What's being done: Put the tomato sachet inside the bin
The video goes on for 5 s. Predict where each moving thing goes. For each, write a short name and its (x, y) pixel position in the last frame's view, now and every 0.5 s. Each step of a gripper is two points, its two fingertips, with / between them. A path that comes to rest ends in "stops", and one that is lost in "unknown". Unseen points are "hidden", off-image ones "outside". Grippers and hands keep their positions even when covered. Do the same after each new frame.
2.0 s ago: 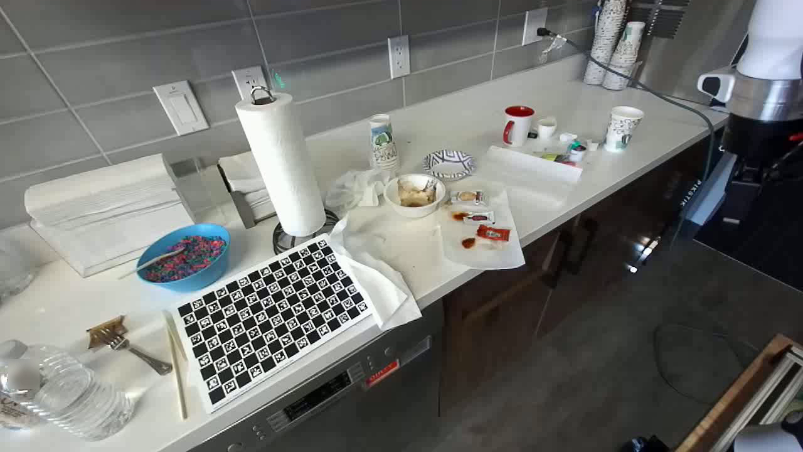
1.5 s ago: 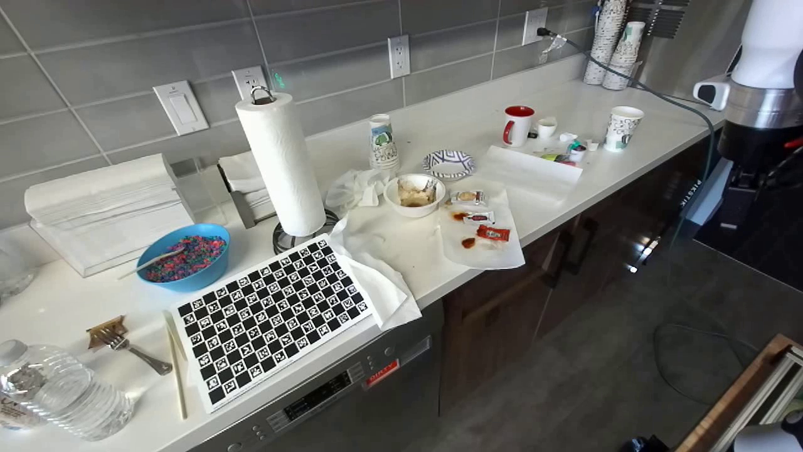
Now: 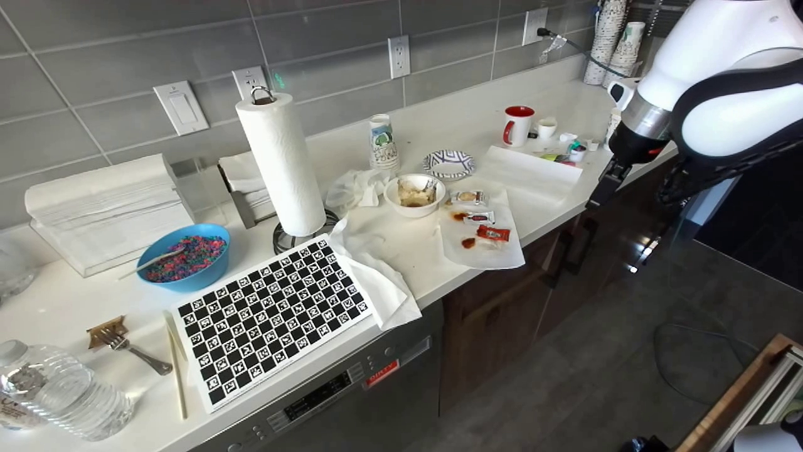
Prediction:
gripper: (606, 180)/(591, 207) (568, 201)/(554, 227) (559, 204)/(545, 230) (525, 217)/(514, 243) (512, 217)/(503, 239) (505, 220)/(499, 237) (499, 228)/(496, 235) (497, 231)/(497, 231) (497, 224)/(495, 232) (503, 214)/(495, 236) (502, 221)/(497, 234)

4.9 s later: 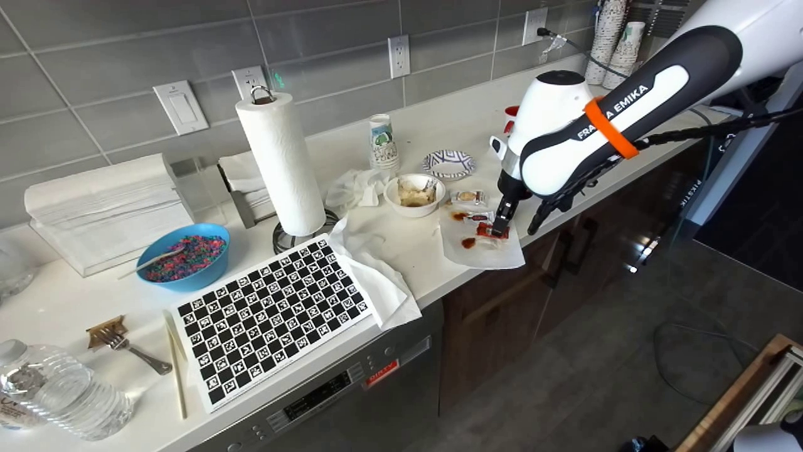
gripper: (502, 221)/(497, 234) (505, 217)/(498, 237) (501, 224)/(498, 232) (501, 223)/(498, 231) (501, 224)/(498, 232) (503, 218)/(496, 235) (501, 223)/(497, 232) (503, 215)/(495, 234) (500, 223)/(497, 229) (498, 223)/(498, 223) (498, 212)/(498, 212)

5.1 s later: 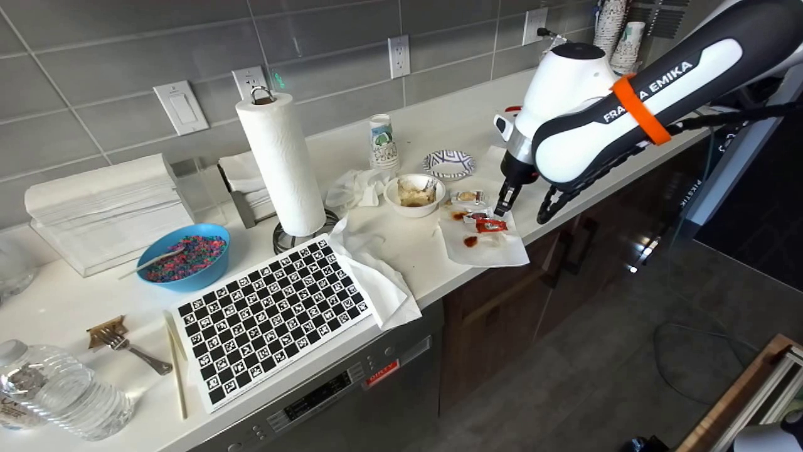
red tomato sauce sachet: (492, 226) (492, 226) (492, 226) (492, 226) (492, 226) (492, 226) (490, 224) (490, 220) (501, 220) (529, 239) (548, 264)
gripper: (499, 212)/(499, 213) (510, 204)/(504, 219) (510, 205)/(502, 227) (508, 211)/(502, 227) (504, 212)/(499, 227) (499, 217)/(497, 223) (497, 220)/(497, 220) (495, 211)/(494, 211) (505, 209)/(505, 209) (538, 230)/(538, 230) (561, 259)/(561, 260)

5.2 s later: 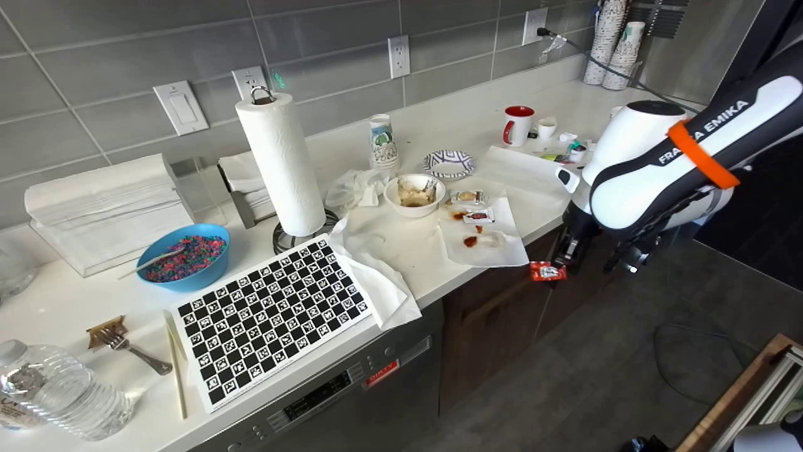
red tomato sauce sachet: (548, 271) (535, 276) (536, 276) (538, 275) (539, 276) (536, 285) (532, 292) (526, 285) (520, 279) (518, 282) (516, 286)
gripper: (556, 264)/(556, 265) (541, 270)/(541, 271) (540, 266)/(539, 266) (536, 264)/(536, 264) (548, 270)/(548, 271) (544, 277)/(544, 277) (539, 288)/(539, 288) (538, 283)/(538, 284) (526, 270)/(525, 270) (524, 275)/(524, 275) (521, 280)/(521, 280)

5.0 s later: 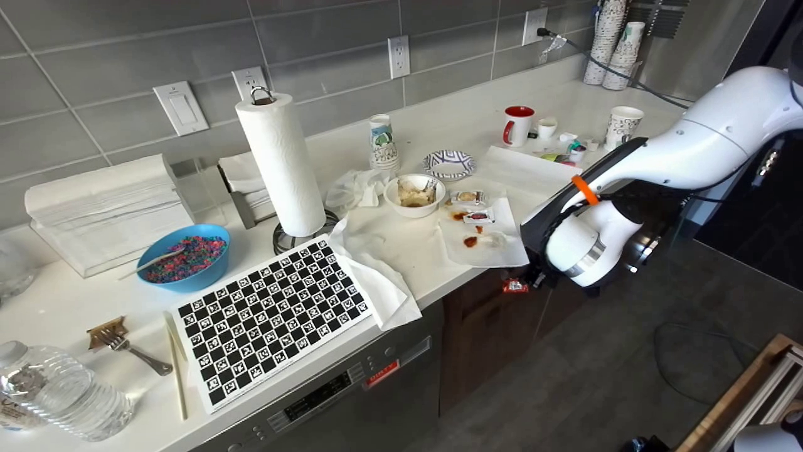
red tomato sauce sachet: (516, 286) (510, 291) (509, 290) (508, 289) (508, 290) (505, 287) (503, 285) (501, 286) (500, 288) stops
gripper: (521, 280)/(521, 280) (515, 287)/(515, 287) (513, 285)/(513, 286) (512, 284)/(512, 284) (511, 284)/(511, 284) (508, 282)/(508, 282) (504, 280)/(504, 280) (504, 280)/(503, 280) (502, 282)/(502, 282) (501, 284)/(501, 284) (498, 287)/(498, 287)

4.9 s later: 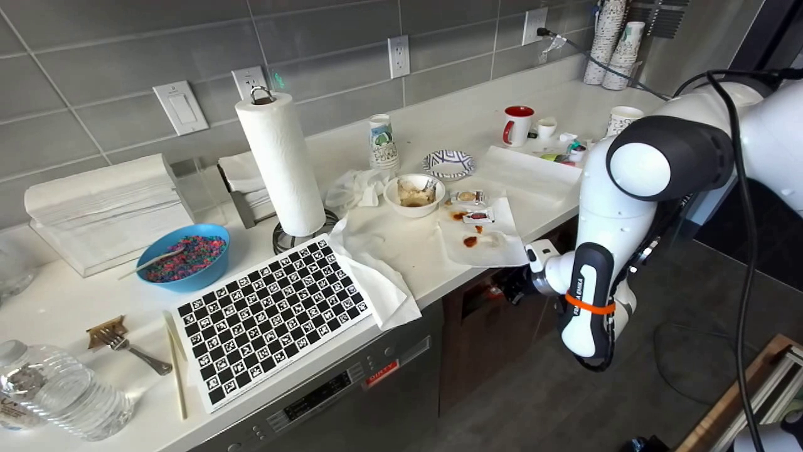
gripper: (499, 287)/(499, 287) (498, 287)/(498, 287) (499, 286)/(499, 286) (499, 284)/(499, 285) (500, 280)/(500, 280) (500, 279)/(500, 279) (501, 277)/(499, 281) (503, 270)/(495, 288) (508, 268)/(496, 293) (515, 266)/(500, 290) (521, 266)/(502, 287)

